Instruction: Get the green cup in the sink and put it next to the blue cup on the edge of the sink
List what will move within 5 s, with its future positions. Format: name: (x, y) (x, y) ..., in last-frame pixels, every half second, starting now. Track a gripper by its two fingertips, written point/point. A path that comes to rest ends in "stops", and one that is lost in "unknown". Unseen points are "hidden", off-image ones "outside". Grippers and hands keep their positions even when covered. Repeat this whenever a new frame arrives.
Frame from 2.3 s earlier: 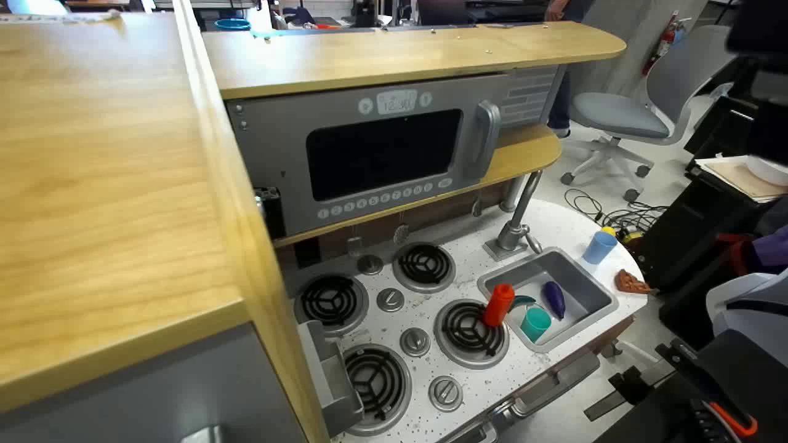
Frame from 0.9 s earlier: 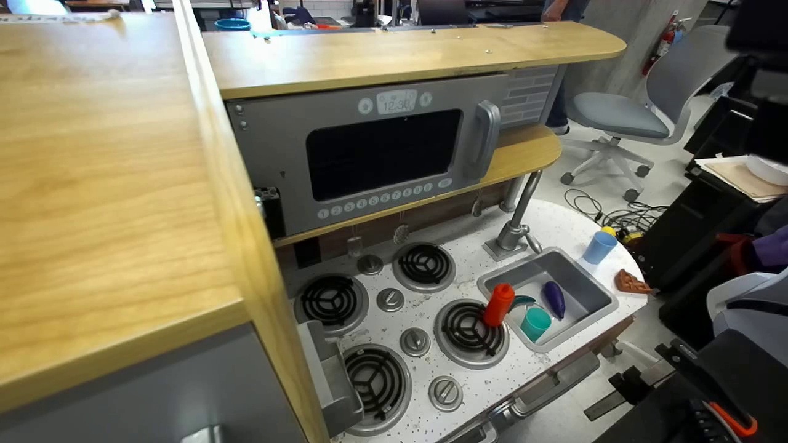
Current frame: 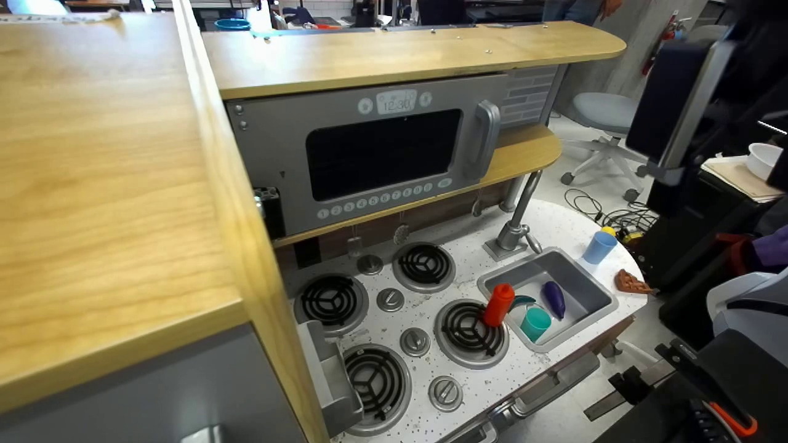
gripper: (779, 193)/(664, 215) (703, 259)/(622, 274) (679, 284)/(615, 301) (641, 303)/(586, 312) (611, 292)/(562, 301) (607, 285)/(563, 299) (589, 295)/(549, 309) (573, 294)/(534, 310) (572, 299)/(534, 316) (572, 303)/(535, 320) (569, 309)/(535, 326)

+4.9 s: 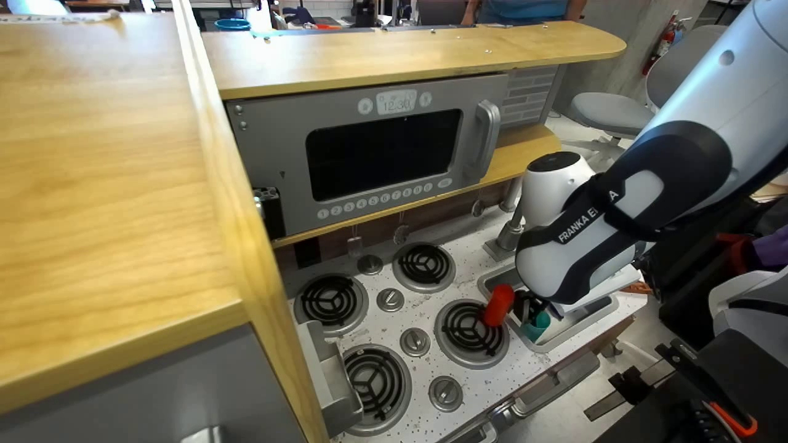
green plastic cup: (534, 325) (546, 315) (558, 306) (573, 293) (597, 269) (606, 257) (595, 249) (571, 229) (579, 225) (581, 230) (580, 236)
gripper: (571, 307)/(534, 325) (561, 315)/(542, 324) (554, 312)/(552, 313) (589, 283)/(587, 284) (621, 260)/(619, 260) (625, 259)/(623, 258) (616, 254)/(614, 253) (583, 235)/(582, 234) (588, 232)/(587, 231) (594, 235)/(593, 233) (591, 248)/(590, 246)

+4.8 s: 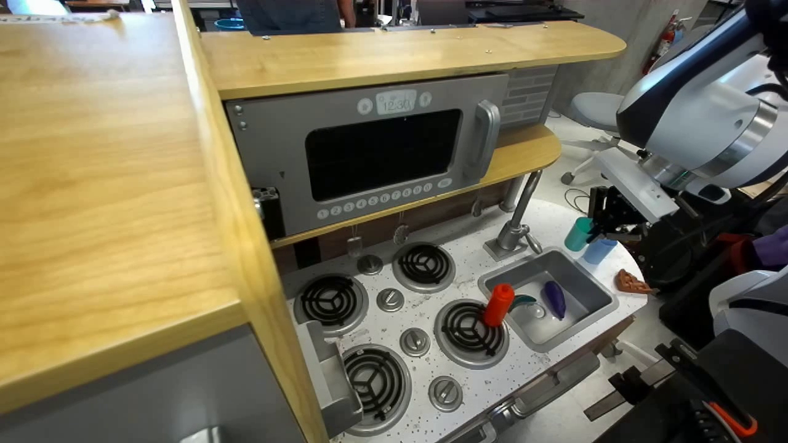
green plastic cup: (580, 234) (582, 240) (598, 240) (612, 254) (616, 266) (609, 268) (608, 257) (606, 260) stops
gripper: (590, 241)/(589, 239) (590, 246)/(589, 245) (608, 247)/(607, 246) (625, 263)/(624, 261) (628, 276)/(627, 274) (620, 278)/(619, 277) (622, 264)/(620, 263) (615, 261)/(611, 256) (621, 269)/(604, 243) (615, 295)/(583, 260) (621, 321)/(572, 292)

